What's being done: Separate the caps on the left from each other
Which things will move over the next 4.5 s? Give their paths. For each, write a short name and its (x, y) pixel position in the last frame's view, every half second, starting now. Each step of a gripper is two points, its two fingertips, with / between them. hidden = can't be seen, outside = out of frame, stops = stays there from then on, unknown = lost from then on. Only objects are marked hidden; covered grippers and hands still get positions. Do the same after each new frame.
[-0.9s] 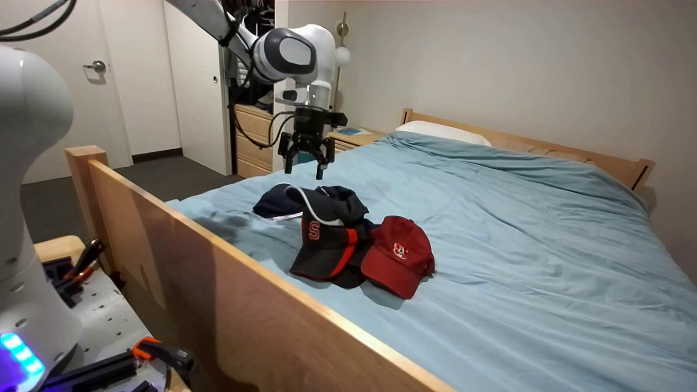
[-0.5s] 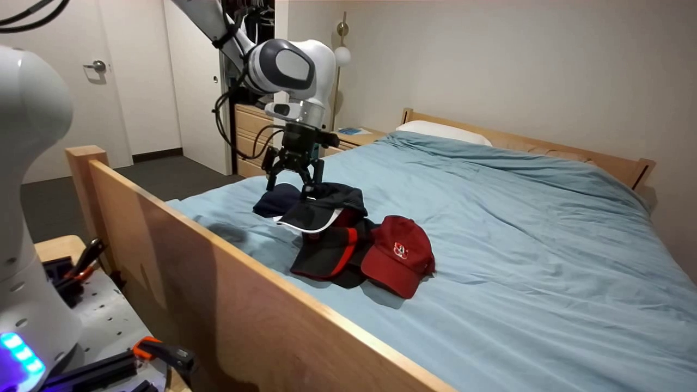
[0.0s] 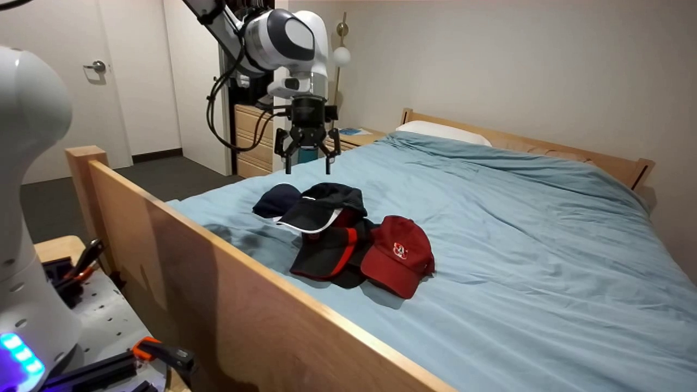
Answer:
gripper: (291, 174)/(327, 174) (298, 173)/(333, 169) (299, 157)/(332, 151) (294, 152)/(322, 147) (286, 151)/(312, 146) (282, 154)/(299, 149) (275, 159)/(288, 155) (276, 167)/(275, 163) (275, 170)/(267, 167) (295, 154)/(276, 151)

